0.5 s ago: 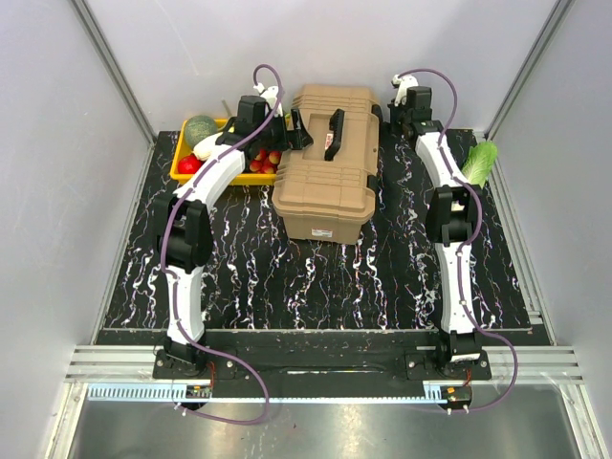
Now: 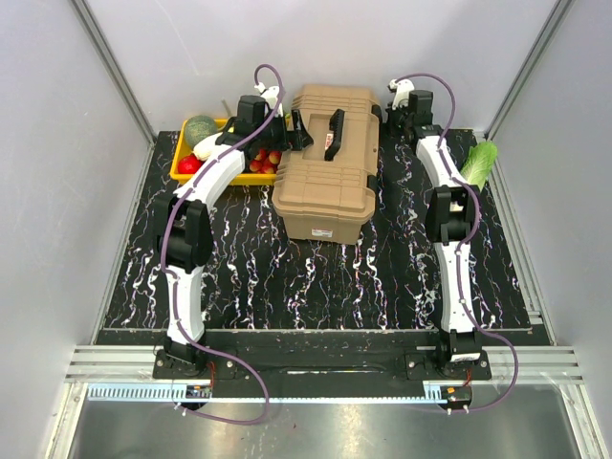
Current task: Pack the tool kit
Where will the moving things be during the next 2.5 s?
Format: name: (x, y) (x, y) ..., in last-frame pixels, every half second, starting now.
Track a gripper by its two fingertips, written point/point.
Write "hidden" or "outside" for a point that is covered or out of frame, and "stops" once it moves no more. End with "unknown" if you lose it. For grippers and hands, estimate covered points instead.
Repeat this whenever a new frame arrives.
robot's left gripper: (291, 143)/(314, 143) (291, 143)/(315, 144) (288, 142)/(313, 143) (250, 116)/(279, 114) (190, 182)/(227, 178) unknown
robot's right gripper: (384, 124)/(385, 124) (373, 129)/(374, 129) (373, 135)/(378, 136) (430, 98)/(463, 111) (469, 139)/(507, 156) unknown

